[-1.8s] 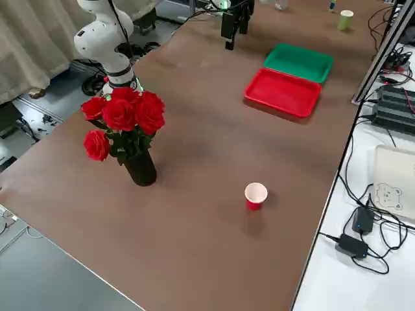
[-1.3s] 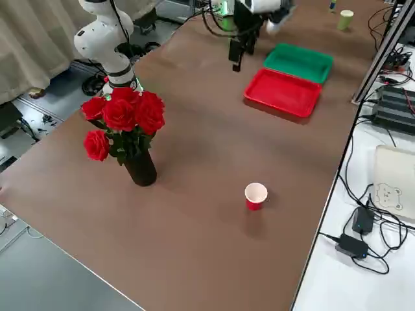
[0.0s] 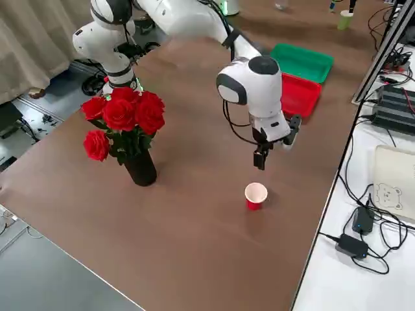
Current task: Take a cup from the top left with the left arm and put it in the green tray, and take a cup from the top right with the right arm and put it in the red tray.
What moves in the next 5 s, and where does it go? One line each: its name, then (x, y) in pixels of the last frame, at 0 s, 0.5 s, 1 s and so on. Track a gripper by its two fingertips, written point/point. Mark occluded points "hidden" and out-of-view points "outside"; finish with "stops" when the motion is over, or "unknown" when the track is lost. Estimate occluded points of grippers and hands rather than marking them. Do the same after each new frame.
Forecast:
red paper cup: (255, 196) (255, 196) (255, 196) (255, 196) (256, 196) (258, 195) (261, 195) (266, 157) (271, 120) (275, 84) (278, 48)
green paper cup: (346, 20) (346, 20) (345, 19) (345, 18) (341, 19) (333, 24) (325, 29) hidden hidden hidden (300, 54)
robot's left gripper: (351, 11)/(352, 4) (346, 15)/(348, 9) (344, 19)/(345, 13) (343, 19)/(343, 18) (344, 12)/(344, 11) (333, 22)/(332, 21) (328, 28)/(327, 28) (307, 47)/(307, 47) (302, 54)/(302, 52) (304, 55)/(302, 50) (316, 40)/(311, 32)
robot's right gripper: (262, 168)/(269, 149) (265, 177)/(272, 158) (263, 190)/(270, 171) (262, 192)/(268, 175) (263, 190)/(266, 179) (264, 188)/(265, 182) (262, 185)/(262, 184) (259, 159)/(260, 158) (272, 113)/(272, 112) (282, 72)/(282, 71) (282, 33)/(282, 32)

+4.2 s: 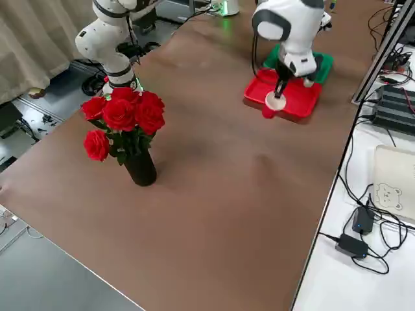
red paper cup: (273, 105) (276, 69) (279, 43) (280, 55) (281, 67) (284, 75) (286, 81) (286, 87) stops
robot's left gripper: (302, 55)/(301, 53) (308, 52)/(305, 45) (322, 27)/(316, 19) (337, 0)/outside outside outside outside stops
robot's right gripper: (277, 97)/(277, 97) (282, 54)/(282, 53) (282, 38)/(282, 37) (288, 51)/(288, 51) (283, 59)/(283, 59) (287, 68)/(288, 68) (289, 76)/(289, 76) (289, 80)/(289, 79) (288, 83)/(291, 75) (287, 84)/(292, 73) (286, 71)/(292, 58)

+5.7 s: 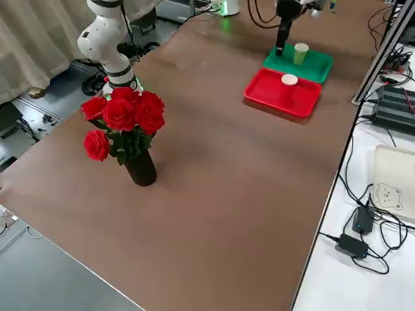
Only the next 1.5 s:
robot's right gripper: (278, 55)/(283, 41) (260, 56)/(270, 41) (250, 51)/(263, 35) (246, 54)/(261, 39)

